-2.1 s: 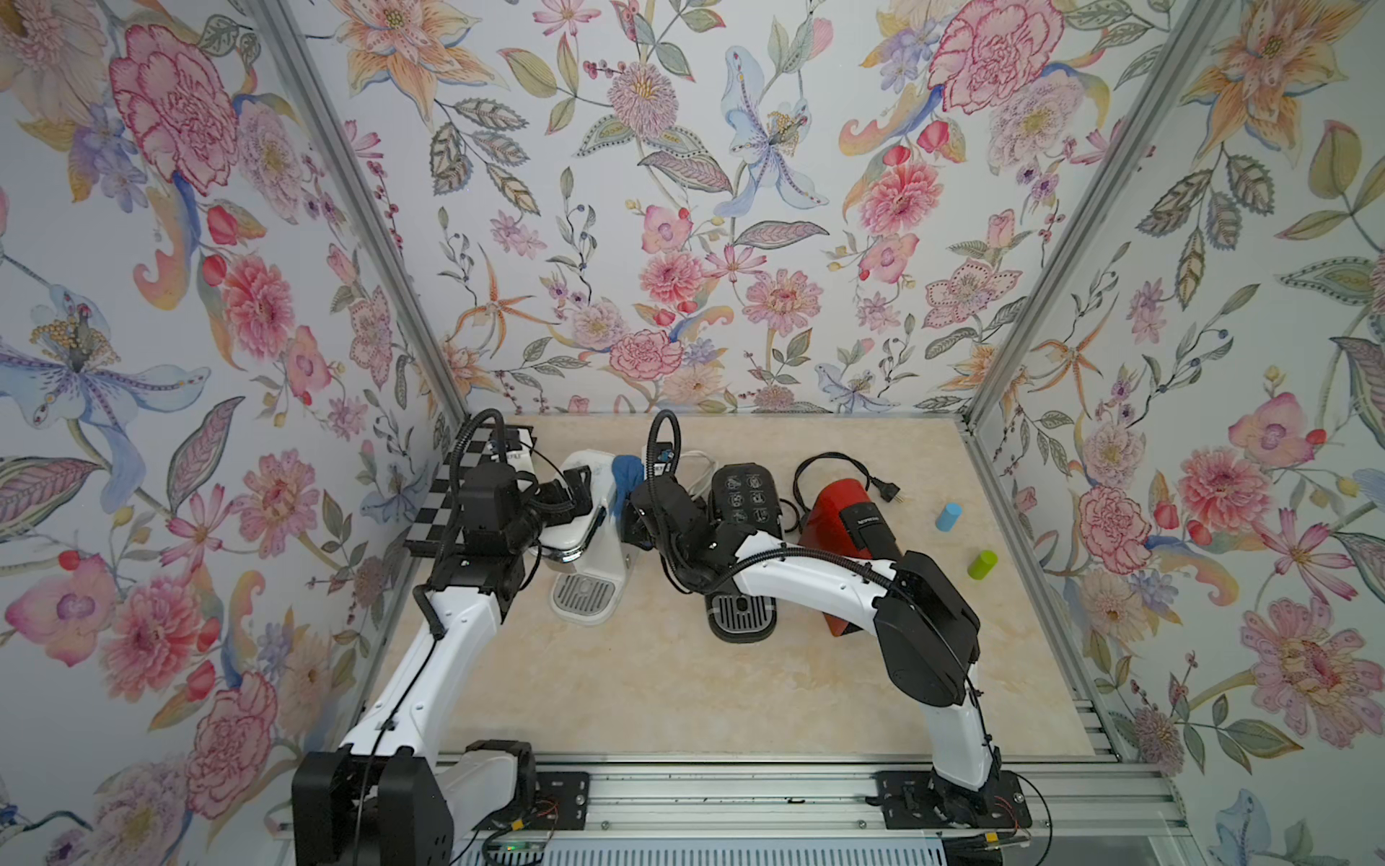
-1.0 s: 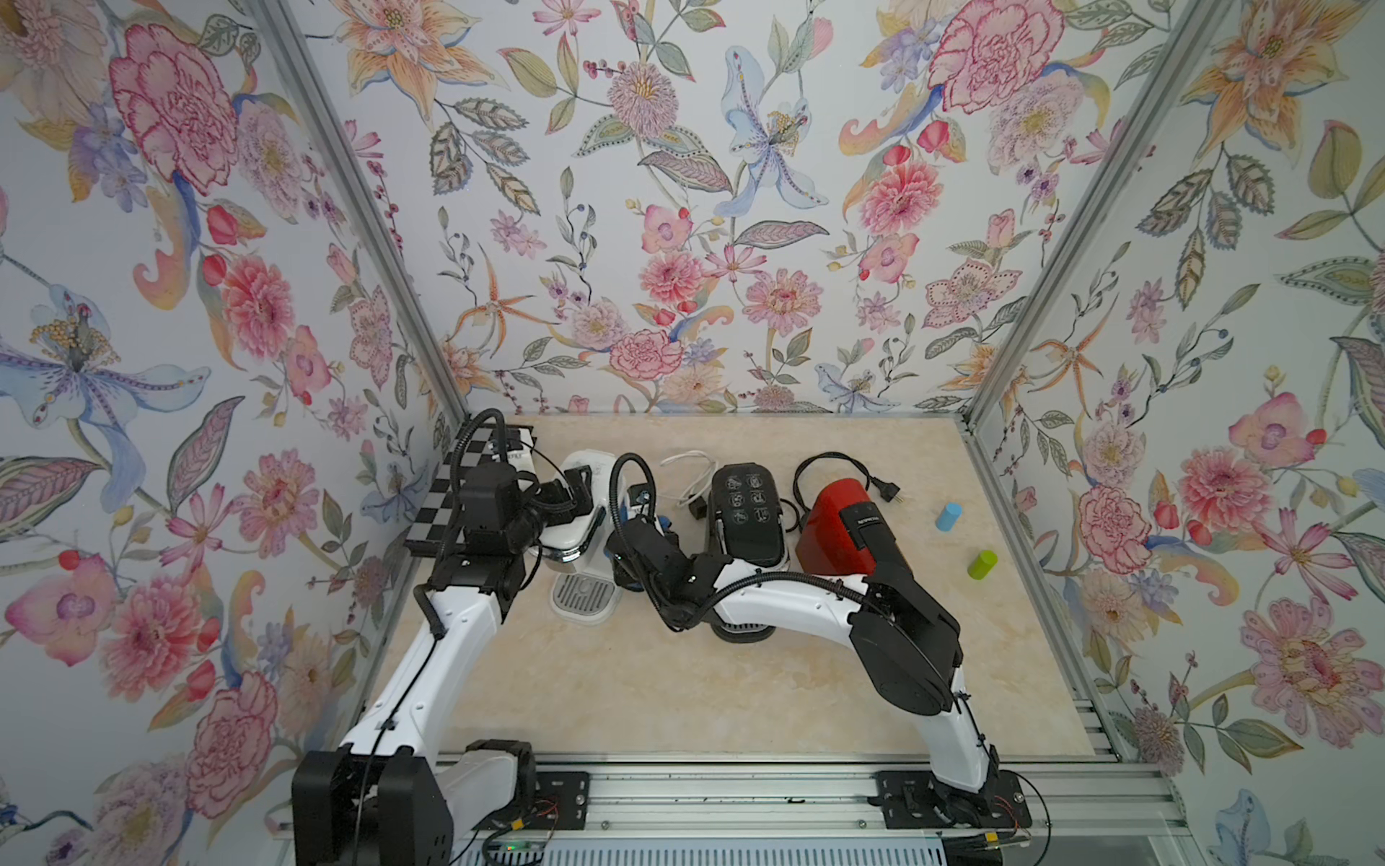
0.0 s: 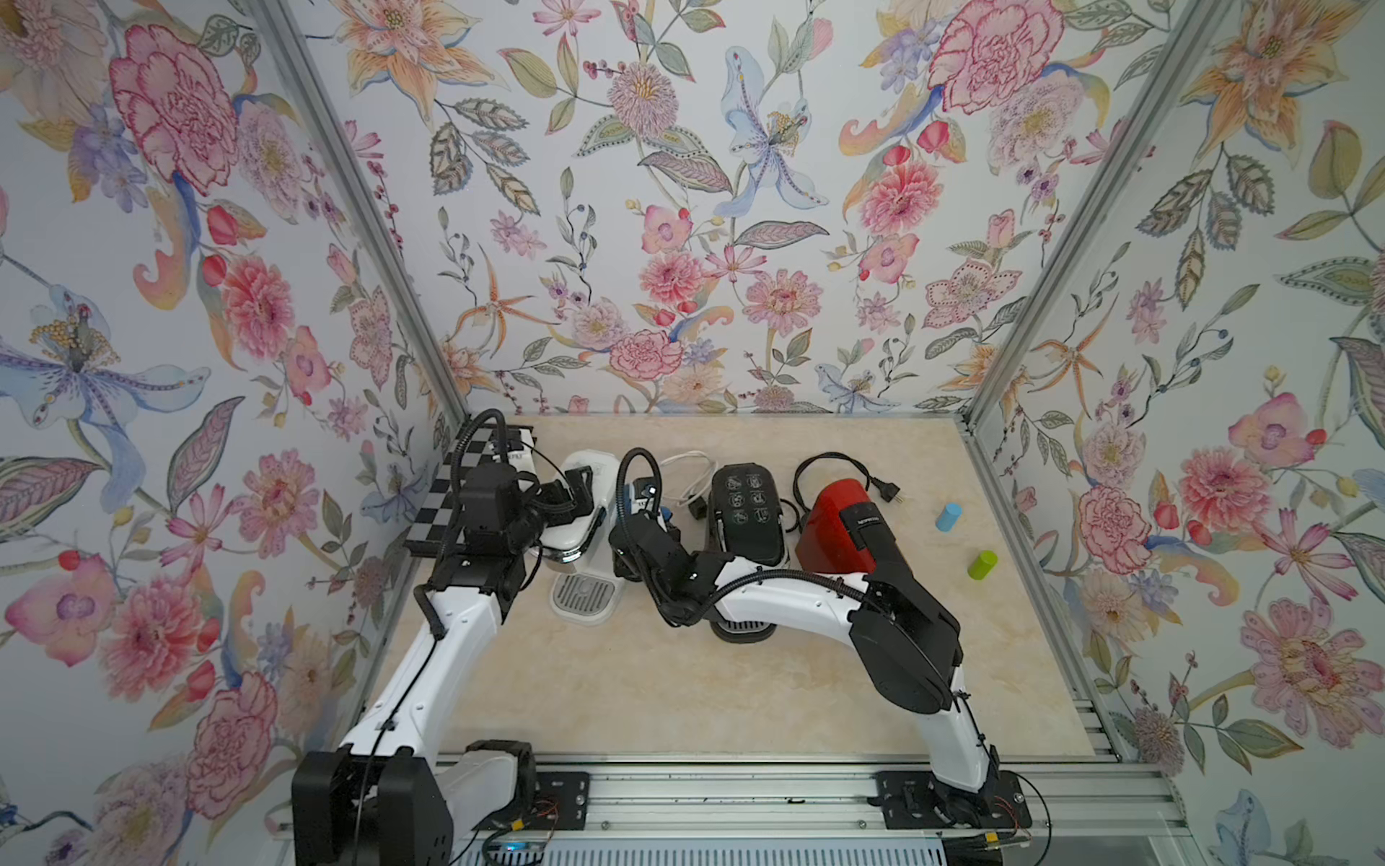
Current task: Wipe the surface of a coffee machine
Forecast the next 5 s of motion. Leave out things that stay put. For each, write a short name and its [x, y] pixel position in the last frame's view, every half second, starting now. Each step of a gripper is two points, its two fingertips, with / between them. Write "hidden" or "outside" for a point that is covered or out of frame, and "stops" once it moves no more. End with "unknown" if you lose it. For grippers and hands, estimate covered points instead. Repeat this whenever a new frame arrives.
blue cloth: [641, 528] [647, 565] [615, 500] [647, 515] [649, 563] [636, 572] [612, 543] [626, 550] [648, 520] [643, 509] [650, 495]
left gripper: [586, 470]/[589, 509] [586, 470]/[589, 509] [586, 470]/[589, 509] [586, 470]/[589, 509] [586, 470]/[589, 509] [586, 470]/[589, 509] [586, 470]/[589, 509] [587, 486]/[588, 526] [593, 503]/[588, 544] [606, 513]/[597, 555] [622, 519]/[611, 561]
right gripper: [619, 539]/[641, 528] [621, 574]/[647, 563] [604, 526]/[628, 513] [625, 526]/[647, 515] [623, 574]/[649, 563] [621, 591]/[643, 576] [591, 569]/[619, 554] [605, 575]/[633, 558] [628, 544]/[656, 527] [626, 533]/[653, 516] [639, 517]/[662, 501]

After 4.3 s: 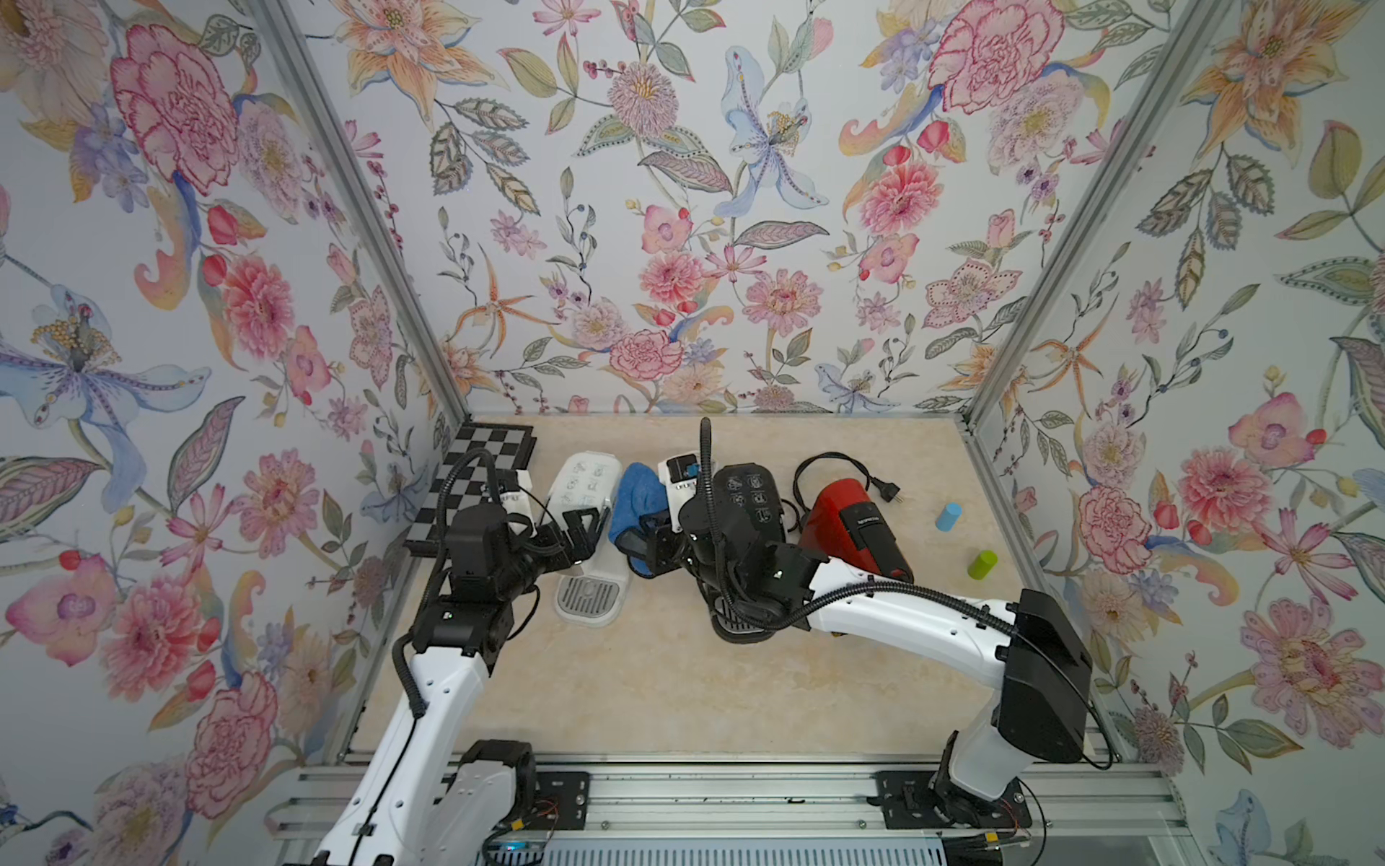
blue cloth: [641, 515] [648, 501] [655, 486] [670, 468] [708, 447] [699, 467] [688, 463] [616, 432] [564, 414] [584, 435] [587, 443]
white coffee machine: [586, 535] [602, 537] [617, 539] [631, 541] stops
left gripper: [599, 511]/[591, 552] [616, 516]/[605, 558] [632, 522]/[620, 564] [647, 513]/[632, 559] [663, 458]/[640, 513] [694, 454]/[663, 501] [688, 450]/[656, 494] [618, 423]/[621, 459] [567, 407]/[595, 439] [586, 429]/[597, 463] [587, 438]/[589, 469]
right gripper: [621, 539]/[649, 522] [634, 524]/[659, 507] [647, 508]/[668, 492] [665, 490]/[683, 474] [694, 474]/[711, 451] [688, 499]/[705, 469] [664, 494]/[690, 468] [651, 506]/[674, 518] [641, 515]/[661, 559] [641, 511]/[661, 555] [638, 504]/[659, 548]

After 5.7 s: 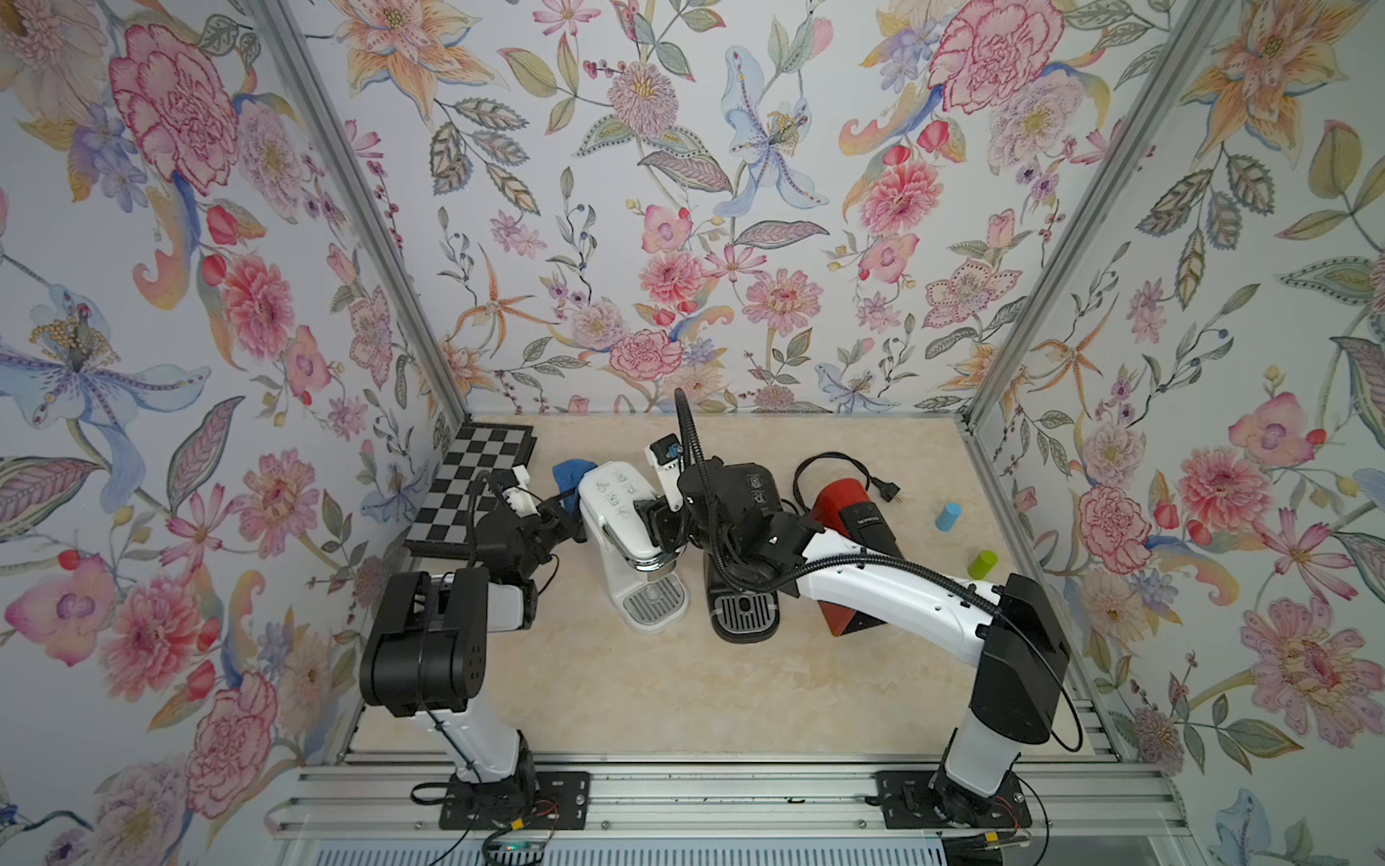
blue cloth: [576, 487] [571, 507] [569, 533] [571, 462] [590, 450] [585, 488] [579, 506] [578, 465] [601, 453] [574, 502] [557, 537]
left gripper: [578, 491]/[584, 522] [574, 507]/[580, 539] [574, 533]/[580, 559] [570, 455]/[567, 488] [585, 443]/[582, 474] [584, 491]/[586, 518] [581, 502]/[582, 530] [581, 457]/[575, 491] [598, 444]/[592, 477] [578, 498]/[571, 528] [554, 529]/[585, 552]

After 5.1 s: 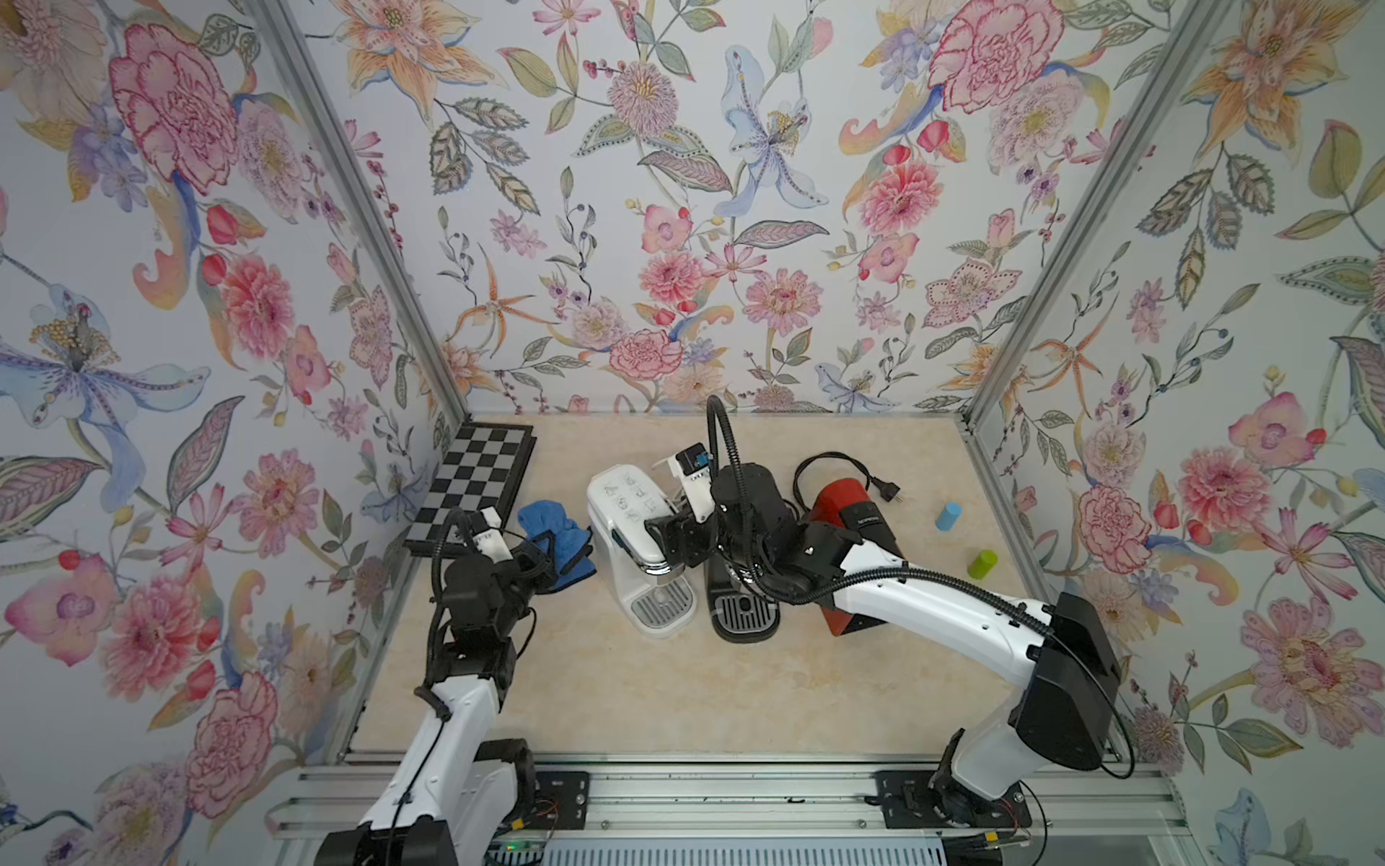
blue cloth: [554, 543] [579, 556] [594, 589] [594, 588] [584, 547] [583, 541] [589, 565] [600, 596] [592, 561] [598, 518] [618, 509]
left gripper: [550, 535]/[589, 556] [579, 543]/[607, 577] [594, 574]/[620, 607] [597, 572]/[622, 606] [591, 536]/[607, 573] [593, 530]/[604, 573] [599, 552]/[612, 602] [606, 576]/[629, 625] [602, 543]/[624, 595] [608, 504]/[627, 564] [625, 496]/[633, 557]
right gripper: [645, 522]/[667, 563] [637, 527]/[659, 568] [635, 530]/[657, 571] [633, 532]/[654, 572] [633, 539]/[654, 579] [633, 543]/[653, 585] [632, 543]/[651, 585] [628, 541]/[648, 583] [646, 556]/[676, 597] [648, 549]/[692, 587] [641, 528]/[679, 545]

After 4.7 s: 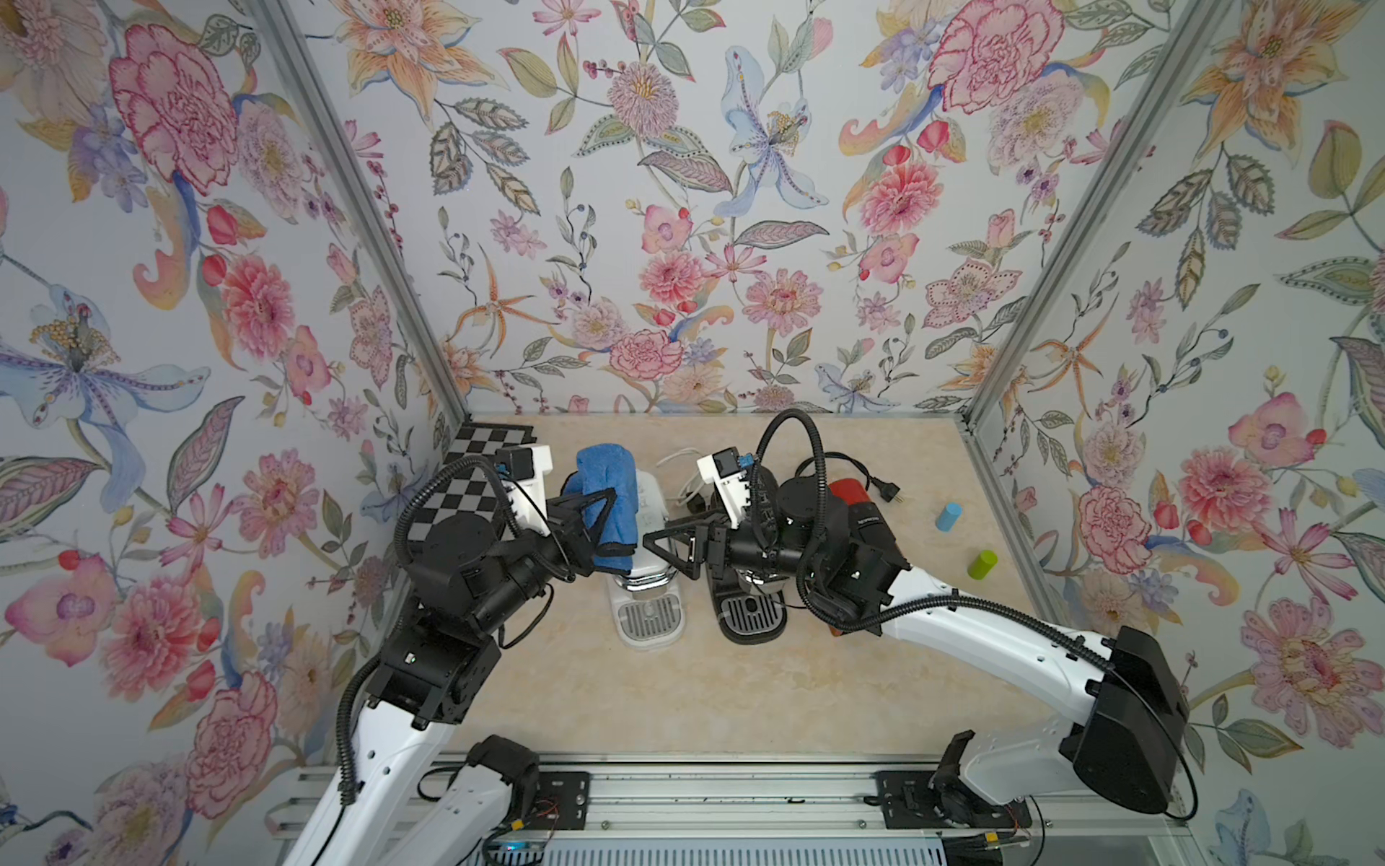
blue cloth: [604, 504] [627, 512] [627, 507] [620, 504] [642, 536] [675, 601] [676, 638] [651, 629] [638, 629] [632, 627] [647, 615]
left gripper: [612, 491]/[630, 554] [634, 499]/[636, 559] [634, 493]/[642, 553] [622, 488]/[646, 545] [602, 469]/[637, 500] [606, 453]/[623, 481] [637, 471]/[621, 523] [641, 491]/[625, 538] stops
right gripper: [643, 539]/[692, 576] [640, 521]/[669, 525] [636, 516]/[657, 504] [628, 516]/[649, 506] [630, 563]/[656, 543] [646, 641]/[676, 615] [644, 667]/[673, 647] [619, 644]/[647, 627] [607, 637]/[635, 620] [603, 634]/[631, 618] [613, 626]/[645, 612]

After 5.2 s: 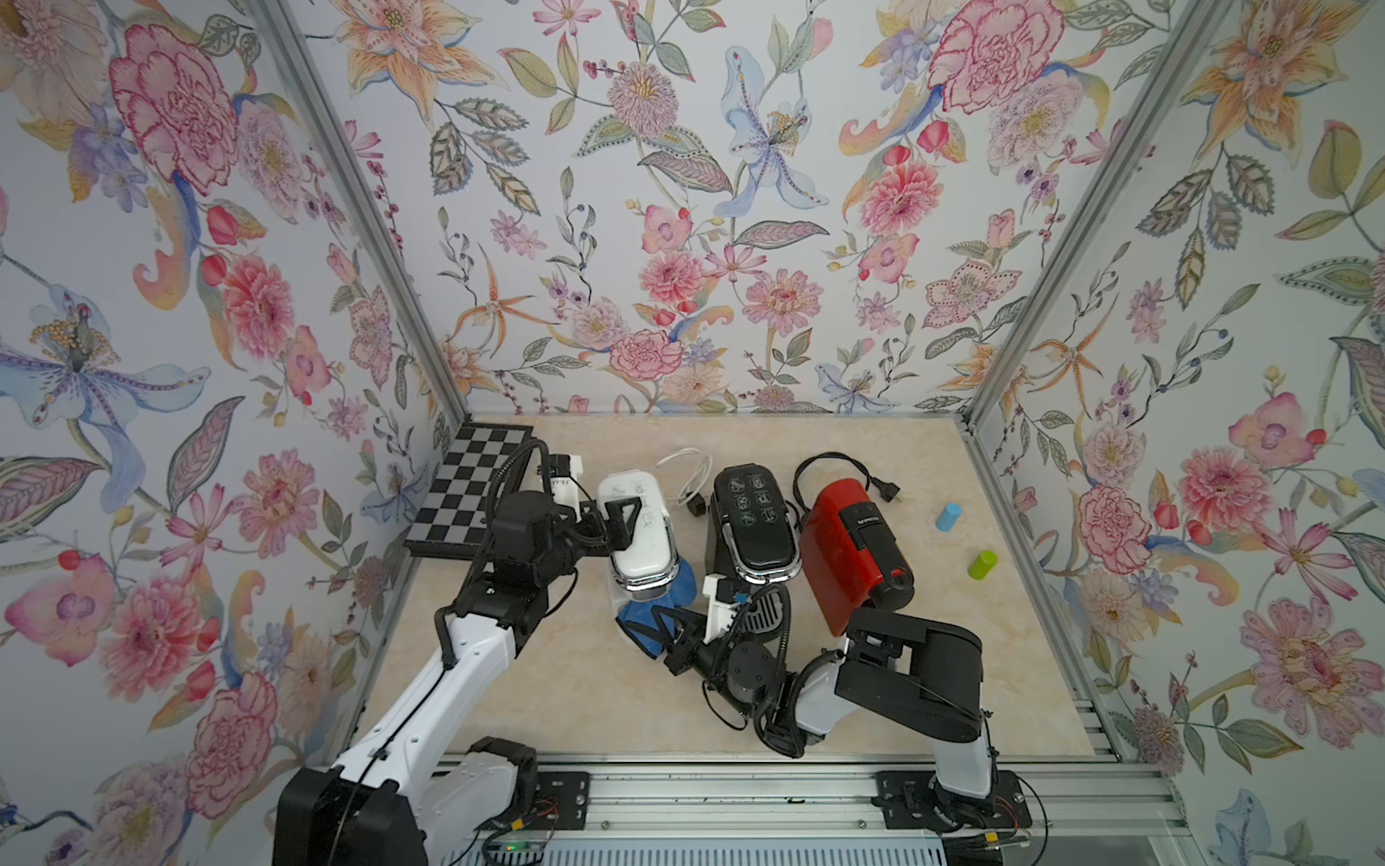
blue cloth: [658, 608] [638, 617] [625, 615] [623, 619] [640, 608] [648, 603] [643, 601] [643, 606] [656, 608] [662, 621] [645, 618]
right gripper: [621, 621]/[656, 608] [612, 626]/[636, 608] [602, 617]/[625, 604] [597, 626]/[628, 611] [616, 612]/[648, 603] [626, 607]/[656, 600] [618, 607]/[646, 598] [612, 608]/[643, 600] [623, 617]/[654, 606] [630, 643]/[660, 628] [617, 626]/[648, 617]

